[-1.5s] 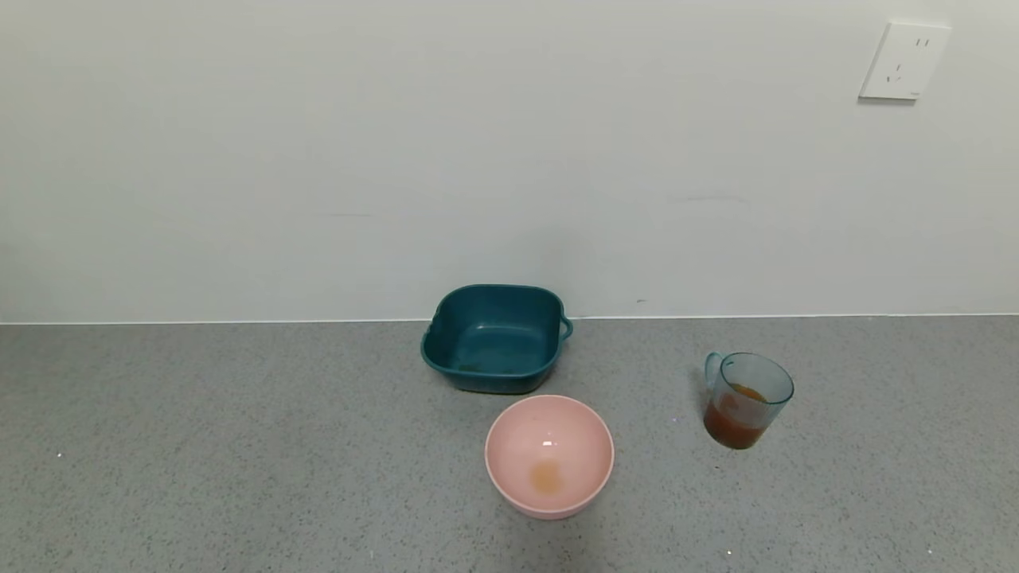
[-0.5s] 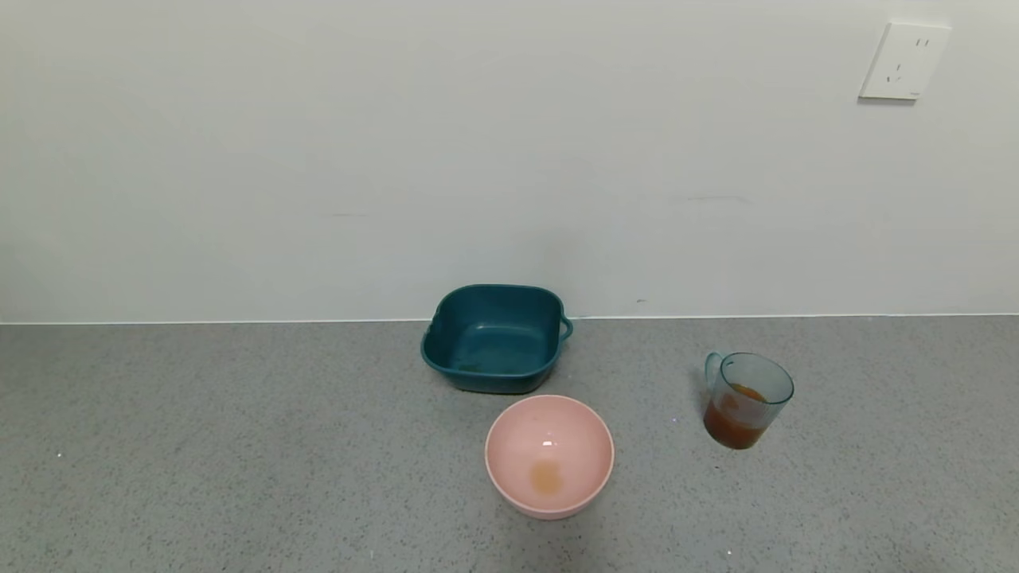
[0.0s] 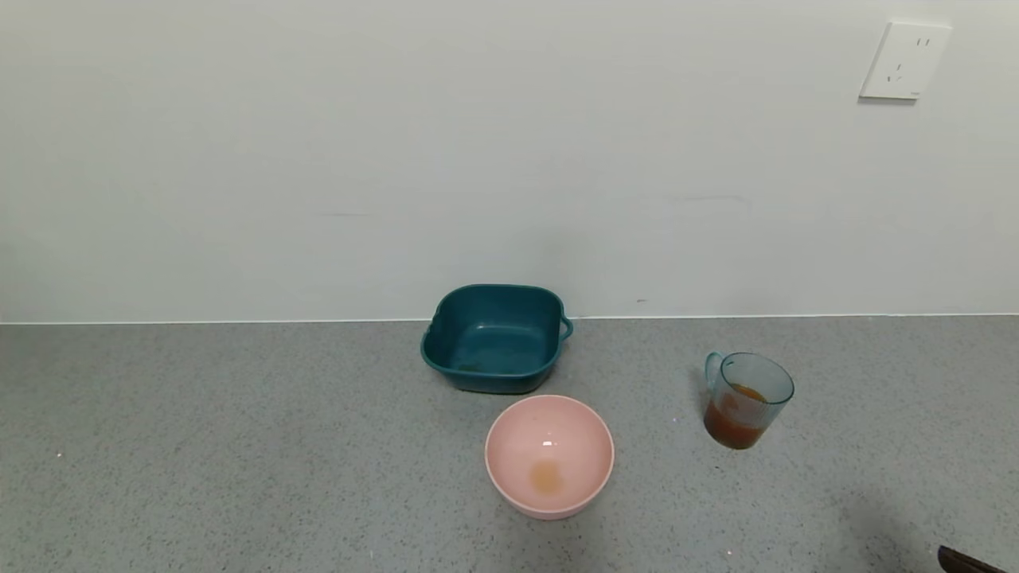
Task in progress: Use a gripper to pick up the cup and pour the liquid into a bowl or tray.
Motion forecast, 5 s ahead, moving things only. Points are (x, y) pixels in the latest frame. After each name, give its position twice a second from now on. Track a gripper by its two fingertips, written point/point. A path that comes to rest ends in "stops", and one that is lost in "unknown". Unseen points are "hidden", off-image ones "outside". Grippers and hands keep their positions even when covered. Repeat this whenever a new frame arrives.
robot's right gripper: (862, 515)/(940, 496) (859, 512)/(937, 493) (807, 475)/(877, 461) (765, 444)/(830, 436) (744, 418)/(805, 414) (733, 400)/(792, 396) (720, 400)/(776, 395) (713, 406)/(769, 401) stops

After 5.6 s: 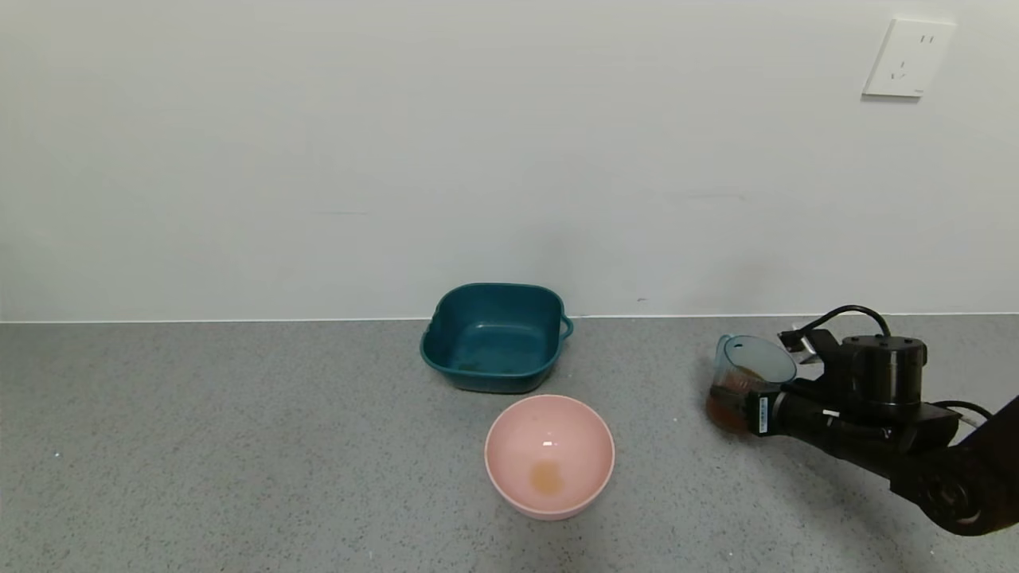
translucent blue cup: (748, 384) (756, 368) (747, 349) (730, 335) (705, 328) (682, 326) (665, 335) (652, 343) (639, 347) (629, 358) (619, 372)
robot's right gripper: (719, 394)/(763, 390) (723, 381)/(769, 375) (713, 363)/(763, 354) (695, 353)/(748, 339) (667, 352)/(724, 334) (653, 355)/(709, 326) (646, 371)/(696, 329) (638, 376)/(679, 327) (631, 376)/(663, 325) (637, 380)/(665, 327) (629, 394)/(653, 337)

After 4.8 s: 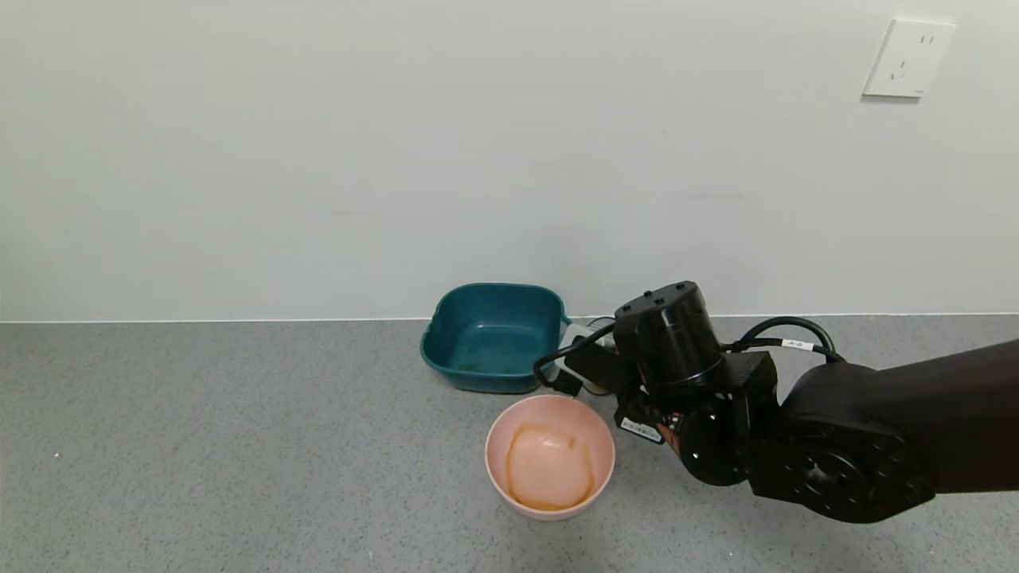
translucent blue cup: (623, 368) (614, 380) (607, 389) (609, 377) (615, 356) (621, 328) (624, 312) (623, 313) (624, 312) (619, 314) (621, 325)
robot's right gripper: (628, 389)/(654, 334) (624, 404)/(646, 346) (632, 400)/(649, 340) (640, 387)/(653, 326) (642, 363)/(650, 300) (642, 333)/(643, 269) (642, 320)/(642, 255) (641, 321)/(640, 256) (640, 322)/(640, 258) (632, 322)/(645, 261) (622, 334)/(653, 279)

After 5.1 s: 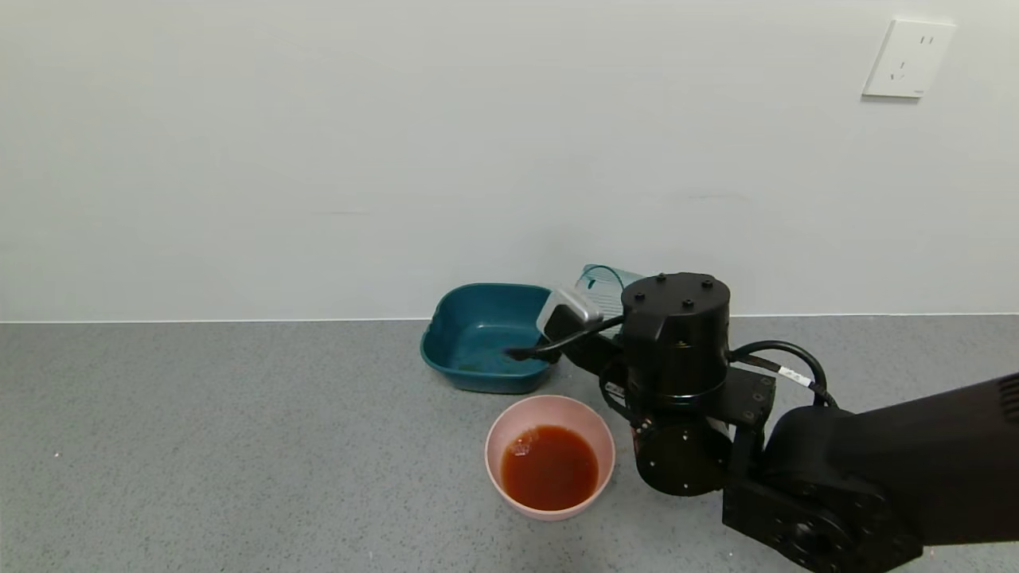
translucent blue cup: (623, 328) (666, 327) (709, 327) (757, 340) (806, 384) (868, 432) (923, 465) (927, 477) (879, 458) (850, 457) (841, 465)
robot's right gripper: (624, 337)/(659, 285) (617, 354)/(670, 314) (644, 353)/(699, 329) (716, 364)/(768, 345) (752, 406)/(804, 389) (814, 444)/(865, 432) (887, 494)/(934, 478) (880, 489)/(929, 475) (821, 455)/(874, 454) (806, 468)/(859, 472) (799, 474)/(851, 478)

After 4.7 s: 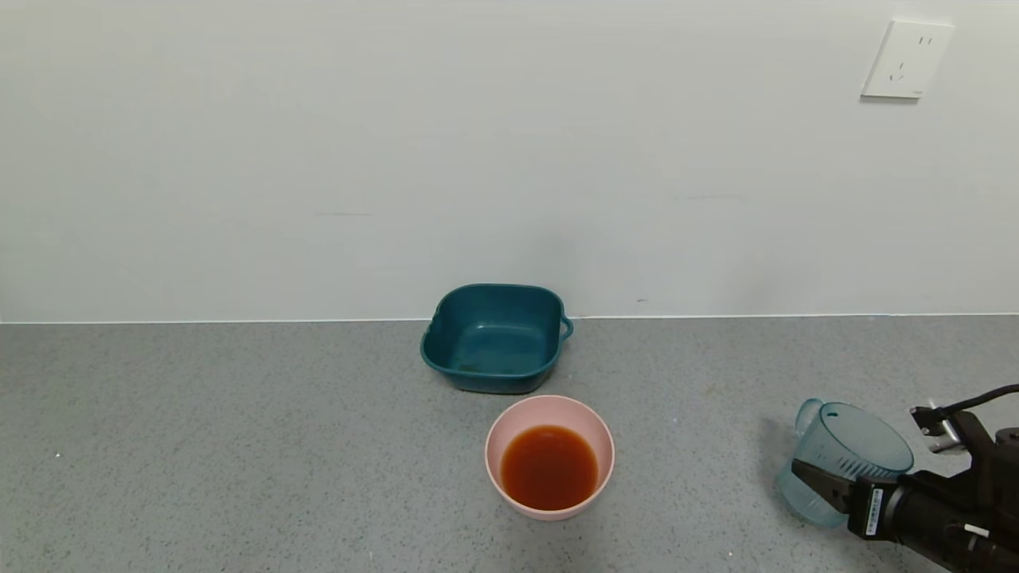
translucent blue cup: (842, 462) (839, 468) (837, 474) (834, 479) (833, 481) stops
robot's right gripper: (802, 469)/(854, 474) (798, 478)/(849, 482) (796, 482)/(848, 486) (795, 488)/(850, 491) (791, 488)/(854, 491) (795, 485)/(862, 488) (813, 486)/(881, 484) (839, 487)/(908, 483) (874, 498)/(942, 484) (929, 527)/(997, 505) outside

